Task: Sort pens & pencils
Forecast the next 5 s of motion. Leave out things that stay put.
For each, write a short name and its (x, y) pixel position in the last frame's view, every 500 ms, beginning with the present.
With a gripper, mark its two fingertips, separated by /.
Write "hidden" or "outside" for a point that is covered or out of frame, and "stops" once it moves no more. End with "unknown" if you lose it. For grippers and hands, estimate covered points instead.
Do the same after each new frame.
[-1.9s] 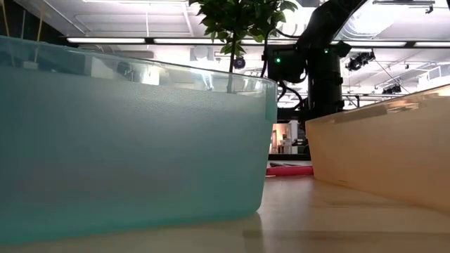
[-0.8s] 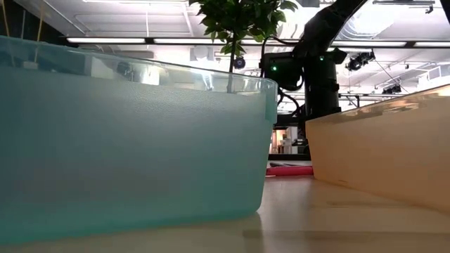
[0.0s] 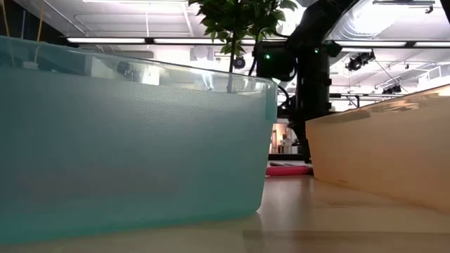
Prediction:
black pen: (311, 163) (305, 144) (288, 115) (258, 81) (226, 41) (204, 6) hidden hidden hidden hidden hidden
robot's right gripper: (311, 162)/(314, 162) (305, 146)/(308, 146) (286, 116)/(289, 117) (252, 84)/(255, 86) (215, 40)/(217, 42) outside outside outside outside outside outside

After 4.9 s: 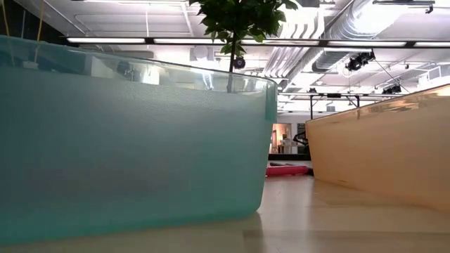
black pen: hidden hidden hidden hidden hidden hidden hidden (70, 19) (67, 20) (47, 16) (28, 6)
robot's left gripper: outside outside outside outside outside outside outside (69, 21)/(67, 14) (46, 28)/(40, 20) (23, 41)/(13, 30) (53, 9)/outside
robot's right gripper: outside outside outside outside outside outside outside outside outside outside outside/(235, 10)

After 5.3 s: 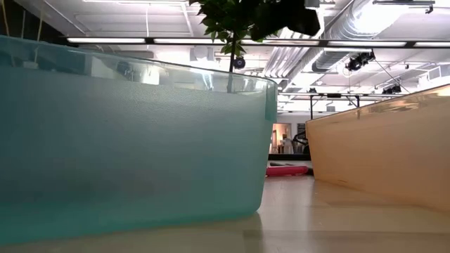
robot's right gripper: (243, 20)/(255, 40) (256, 52)/(269, 64) outside outside (312, 47)/(319, 62) (291, 92)/(302, 103) (286, 120)/(299, 129) (287, 141)/(302, 147) (289, 151)/(305, 156) (289, 162)/(303, 166) (290, 168)/(304, 171)

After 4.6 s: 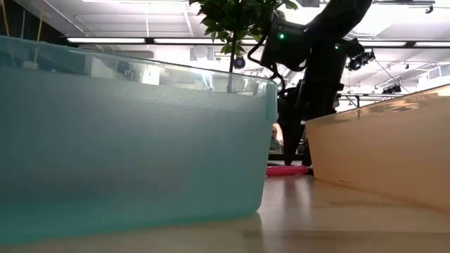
black pen: (295, 168) (300, 168) (304, 168) (310, 169) (311, 169) (310, 168) (308, 168) (306, 168) (301, 160) (290, 142) (280, 124)
robot's right gripper: (288, 165)/(302, 169) (292, 168)/(306, 172) (297, 164)/(307, 165) (307, 164)/(317, 165) (313, 170)/(323, 170) (309, 167)/(315, 167) (304, 168)/(311, 168) (304, 168)/(311, 169) (308, 168)/(309, 168) (293, 154)/(294, 154) (269, 129)/(270, 129)

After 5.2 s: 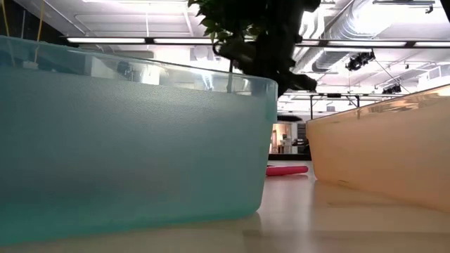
black pen: (276, 117) (231, 67) (169, 44) hidden hidden hidden hidden hidden hidden hidden hidden
robot's left gripper: outside outside outside outside outside outside outside outside (220, 29)/(221, 21) (190, 59)/(190, 53) (188, 56)/(187, 50)
robot's right gripper: (258, 116)/(259, 116) (216, 67)/(217, 68) (179, 44)/(180, 46) (151, 36)/(152, 39) (135, 22)/(147, 41) outside outside (286, 31)/(290, 43) (295, 63)/(299, 72) (281, 86)/(286, 95) (262, 115)/(270, 120)

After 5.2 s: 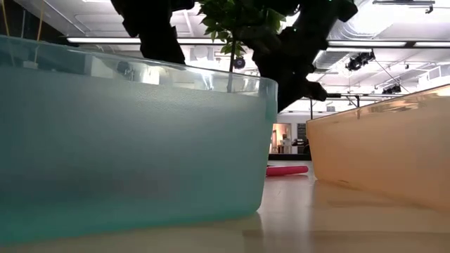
thin dark pen: (262, 166) (262, 166) (262, 166) (262, 166) (265, 166) (277, 166) (282, 166) stops
robot's left gripper: (187, 57)/(186, 51) (174, 62)/(171, 55) (173, 50)/(169, 43) (172, 39)/(169, 32) stops
robot's right gripper: (259, 113)/(266, 118) (269, 132)/(277, 136) (269, 146)/(277, 149) (267, 158)/(275, 161) (275, 169)/(284, 171) (283, 170)/(291, 171) (283, 154)/(290, 154) (284, 155)/(291, 155) (293, 161)/(299, 161) (294, 162)/(299, 162) (293, 166)/(298, 166)

